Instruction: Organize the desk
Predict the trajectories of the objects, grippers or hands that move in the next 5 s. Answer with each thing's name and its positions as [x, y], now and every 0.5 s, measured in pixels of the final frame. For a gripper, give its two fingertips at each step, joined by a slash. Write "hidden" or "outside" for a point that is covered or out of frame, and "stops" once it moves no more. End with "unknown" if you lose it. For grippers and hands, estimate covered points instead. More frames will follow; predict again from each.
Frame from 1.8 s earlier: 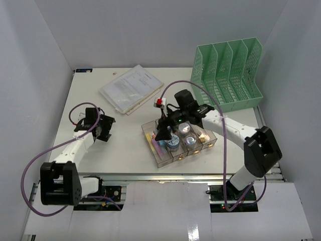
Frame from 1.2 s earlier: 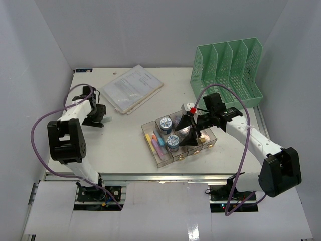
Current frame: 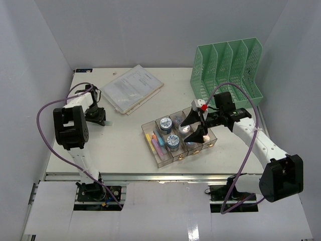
green highlighter: [103, 122] [132, 121] [156, 132] [155, 138] stops
robot's left gripper: [103, 125]/[104, 121] [135, 120]/[138, 117] [155, 137]/[158, 135] [152, 137]/[161, 134] [148, 126]/[161, 125] [123, 116]/[135, 109] [118, 117]/[125, 106] [118, 113]/[124, 104] [122, 109]/[123, 108] [124, 105]/[124, 105] [124, 103]/[124, 103]
robot's right gripper: [183, 140]/[180, 126] [187, 136]/[187, 122] [192, 135]/[192, 122] [192, 135]/[192, 122] [192, 135]/[193, 122] [193, 135]/[193, 122] [193, 134]/[194, 121] [193, 135]/[193, 122] [193, 135]/[194, 122] [188, 138]/[188, 125] [157, 122]/[160, 105]

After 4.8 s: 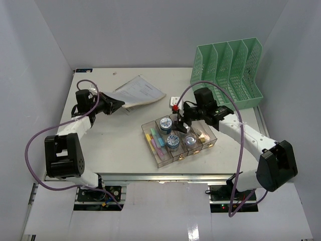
translucent document pouch: [133, 92] [134, 94] [134, 98] [134, 100] [134, 97] [166, 59] [204, 42] [223, 47] [223, 59] [214, 59] [210, 63]
robot's left gripper: [124, 103]/[124, 103] [124, 104]/[124, 104] [124, 106]/[124, 106] [123, 106]/[124, 104] [109, 86]/[116, 79] [108, 113]/[118, 108] [109, 125]/[121, 122] stops
robot's right gripper: [171, 129]/[172, 114] [141, 124]/[142, 107] [134, 119]/[131, 102] [133, 112]/[133, 111] [143, 94]/[143, 93] [178, 57]/[178, 57] [208, 42]/[208, 42] [231, 48]/[232, 48] [226, 62]/[227, 62] [218, 60]/[218, 59] [209, 68]/[209, 68]

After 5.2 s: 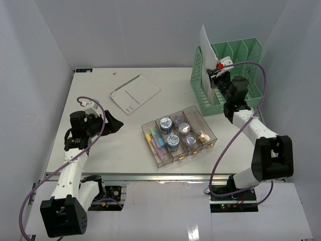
translucent document pouch: [209, 64] [210, 69] [209, 73] stops
white paper booklet: [135, 94] [135, 94] [135, 94] [135, 94] [135, 94] [137, 94] [138, 96] [140, 98] [141, 98] [141, 97] [140, 94]
robot's left gripper: [111, 125]/[123, 123] [112, 124]/[124, 123] [114, 120]/[126, 118] [108, 102]/[121, 97] [107, 95]/[118, 90] [114, 96]/[120, 93] [122, 101]/[122, 101] [125, 99]/[125, 99] [127, 99]/[127, 99] [126, 95]/[126, 95] [125, 91]/[125, 91]
robot's right gripper: [208, 69]/[209, 69] [210, 74]/[215, 73] [209, 82]/[225, 74] [207, 113]/[219, 101] [199, 132]/[205, 119] [199, 132]/[205, 120] [195, 135]/[200, 122] [159, 114]/[164, 99] [140, 120]/[144, 104] [135, 118]/[141, 102] [133, 114]/[141, 100]

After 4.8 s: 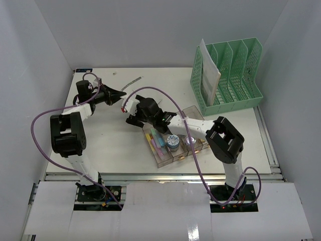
white paper booklet: [140, 96] [141, 92] [147, 90] [171, 77] [207, 49] [234, 30] [227, 41] [222, 53] [219, 63] [225, 67] [233, 69]
robot's left gripper: [126, 94]/[126, 94] [125, 91]/[125, 91] [124, 92]/[124, 84] [113, 89]/[119, 84] [113, 124]/[122, 123] stops
robot's right gripper: [134, 118]/[141, 103] [140, 109]/[143, 104] [144, 101]/[148, 94] [168, 75]/[174, 69] [205, 46]/[215, 41] [237, 18]/[250, 14] [227, 28]/[238, 24] [218, 40]/[228, 37] [219, 49]/[228, 47] [222, 63]/[230, 61] [236, 61]/[246, 61]

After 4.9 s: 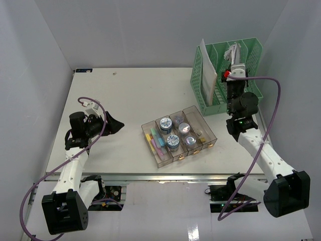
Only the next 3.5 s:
white paper booklet: [233, 69] [231, 69] [222, 72] [218, 73] [222, 72] [221, 74] stops
robot's left gripper: [114, 125]/[124, 124] [115, 125]/[124, 124] [115, 125]/[124, 124] [115, 126]/[124, 124] [115, 126]/[125, 125] [114, 125]/[125, 124] [113, 124]/[124, 123] [120, 122]/[130, 126]
robot's right gripper: [231, 64]/[241, 63] [225, 64]/[234, 62] [215, 67]/[224, 64] [212, 66]/[220, 63] [220, 62]/[227, 59] [220, 68]/[236, 62] [214, 92]/[231, 81] [213, 119]/[228, 113]

